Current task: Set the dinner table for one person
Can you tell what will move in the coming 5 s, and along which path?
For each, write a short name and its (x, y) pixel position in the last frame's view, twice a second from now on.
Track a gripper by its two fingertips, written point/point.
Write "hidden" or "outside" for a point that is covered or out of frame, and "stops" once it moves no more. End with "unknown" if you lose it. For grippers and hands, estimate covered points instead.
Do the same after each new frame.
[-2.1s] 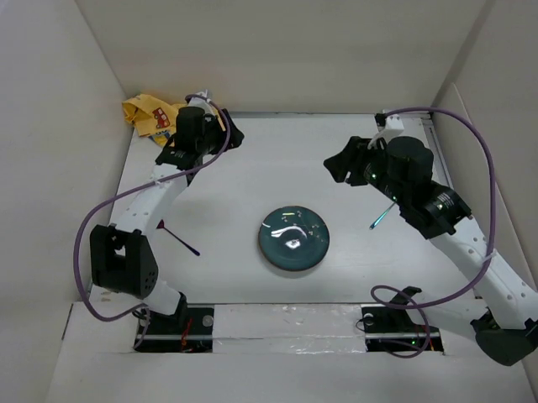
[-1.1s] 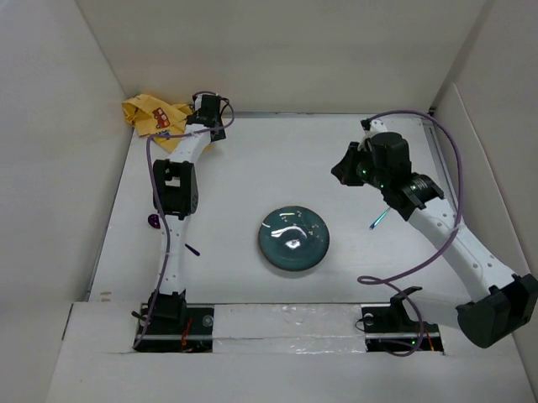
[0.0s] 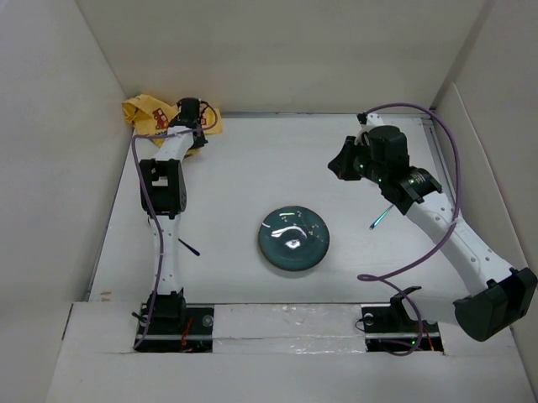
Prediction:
yellow car-print placemat: (168, 123) (217, 129) (257, 146) (258, 196) (258, 196) (260, 191) (267, 156) (264, 112) (272, 161) (277, 172) (277, 173)
robot's left gripper: (198, 147)/(198, 147) (247, 105)/(247, 105) (182, 113)/(182, 113) (194, 138)/(194, 138) (196, 143)/(196, 143) (196, 143)/(196, 143) (186, 100)/(186, 100) (140, 74)/(140, 74) (180, 126)/(180, 126) (188, 132)/(198, 123) (245, 179)/(246, 179)
robot's right gripper: (328, 163)/(328, 163) (323, 159)/(326, 159) (314, 151)/(336, 153) (308, 174)/(329, 179) (324, 169)/(338, 173) (322, 171)/(322, 171) (342, 112)/(342, 112) (390, 76)/(390, 76) (352, 96)/(352, 96) (341, 105)/(355, 113) (348, 170)/(350, 172)

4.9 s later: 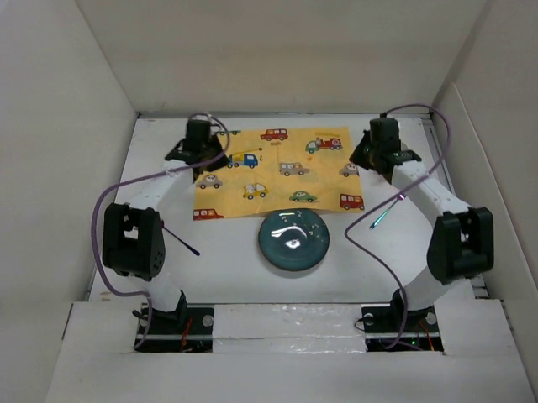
dark teal plate: (293, 238) (293, 238) (293, 238) (285, 249) (287, 256) (288, 258) (288, 258) (286, 258) (279, 259) (280, 170) (275, 161)
robot's left gripper: (227, 161)/(227, 161) (237, 195)/(243, 193) (243, 198)/(248, 196) (246, 186)/(251, 185) (251, 171)/(257, 170) (259, 196)/(264, 195) (258, 204)/(264, 203) (260, 183)/(260, 183) (251, 168)/(256, 167) (236, 147)/(243, 146) (239, 162)/(247, 161)
robot's right gripper: (353, 157)/(353, 157) (338, 193)/(348, 198) (319, 226)/(327, 228) (314, 249)/(319, 249) (320, 227)/(332, 228) (338, 201)/(339, 202) (347, 219)/(348, 219) (316, 223)/(331, 227) (304, 255)/(305, 255) (304, 167)/(305, 168) (295, 167)/(296, 168)

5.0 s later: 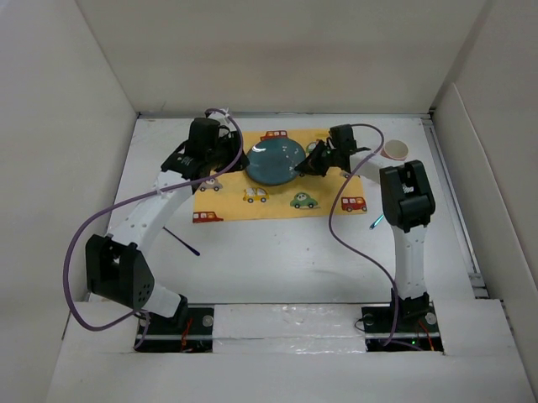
pink mug: (393, 156) (393, 156) (393, 156) (391, 159) (363, 108) (347, 125) (340, 133) stops
robot's left gripper: (239, 162)/(246, 161) (242, 162)/(247, 161) (253, 168)/(256, 168) (253, 171)/(257, 171) (254, 173)/(258, 173) (255, 176)/(259, 176) (256, 176)/(260, 176) (255, 176)/(260, 176) (251, 149)/(251, 149) (152, 166)/(161, 160) (165, 205)/(173, 202)
robot's right gripper: (295, 167)/(296, 168) (308, 164)/(310, 166) (409, 132)/(422, 145) (406, 163)/(406, 164) (381, 110)/(383, 110) (351, 133)/(352, 133) (353, 134)/(355, 135) (344, 121)/(354, 126) (358, 90)/(358, 90) (241, 184)/(242, 184) (177, 229)/(191, 220)

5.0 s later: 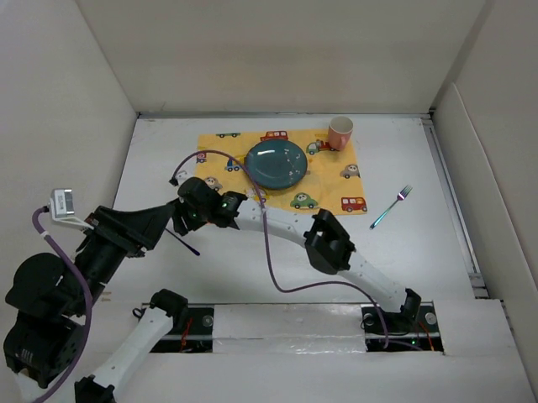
purple spoon: (173, 234) (173, 234) hidden (243, 260) (242, 260) (236, 253) (287, 203) (292, 195) (292, 195) (292, 197) (282, 214)
robot's left gripper: (166, 204)/(173, 201) (170, 215)/(178, 213) (171, 213)/(182, 211) (187, 207)/(198, 205) (192, 204)/(203, 202) (193, 207)/(204, 204) (205, 200)/(216, 197) (210, 197)/(221, 194) (209, 198)/(220, 194) (207, 200)/(218, 196) (205, 204)/(216, 200)
robot's right gripper: (176, 227)/(191, 218) (178, 243)/(192, 233) (193, 241)/(193, 241) (247, 263)/(247, 263) (248, 272)/(256, 267) (242, 258)/(242, 258) (302, 185)/(302, 185) (304, 186)/(312, 185) (314, 183)/(318, 182) (320, 195)/(322, 195) (300, 230)/(302, 230)

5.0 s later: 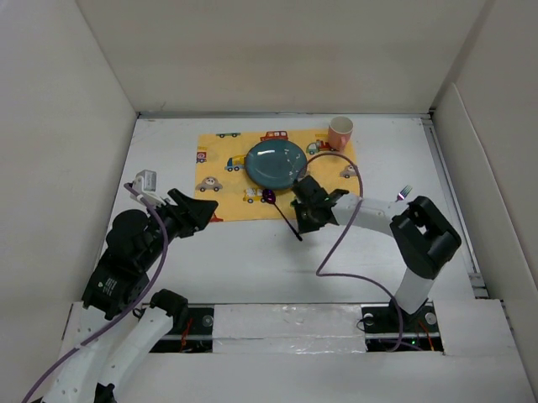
purple spoon: (282, 214) (276, 219) (276, 219) (279, 216) (305, 178) (323, 166) (322, 173) stops
robot's left gripper: (205, 204)/(216, 200) (204, 209)/(214, 206) (202, 209)/(212, 205) (201, 209)/(212, 204) (204, 206)/(215, 202) (202, 207)/(213, 203) (203, 207)/(214, 203) (231, 196)/(231, 196) (293, 198)/(293, 198) (292, 250)/(300, 252) (270, 243)/(277, 244)
robot's right gripper: (300, 230)/(301, 230) (280, 225)/(287, 223) (277, 222)/(282, 221) (278, 224)/(278, 224) (308, 178)/(308, 178) (326, 166)/(326, 166) (322, 173)/(329, 173) (344, 142)/(344, 142) (397, 179)/(406, 186) (395, 195)/(402, 199) (395, 202)/(395, 202)

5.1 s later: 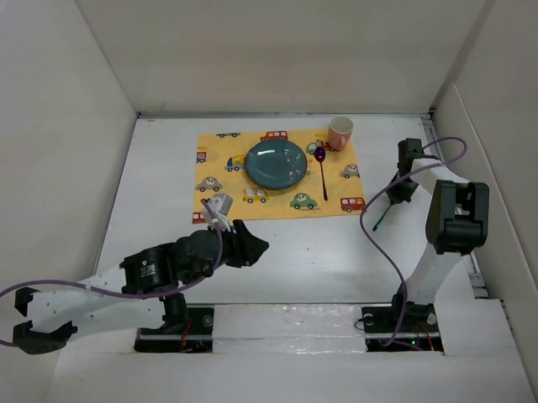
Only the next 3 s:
iridescent fork: (389, 207) (306, 145) (238, 177) (229, 186) (231, 182) stops
robot's left gripper: (258, 241)/(266, 242) (210, 164)/(228, 163) (272, 115)/(292, 115) (247, 138)/(264, 140) (272, 143)/(289, 145) (279, 140)/(297, 142) (245, 123)/(269, 123)
robot's right gripper: (395, 202)/(395, 202) (308, 135)/(308, 135) (230, 175)/(230, 175) (229, 176)/(229, 176) (233, 170)/(233, 170) (230, 170)/(235, 170) (225, 150)/(241, 151)

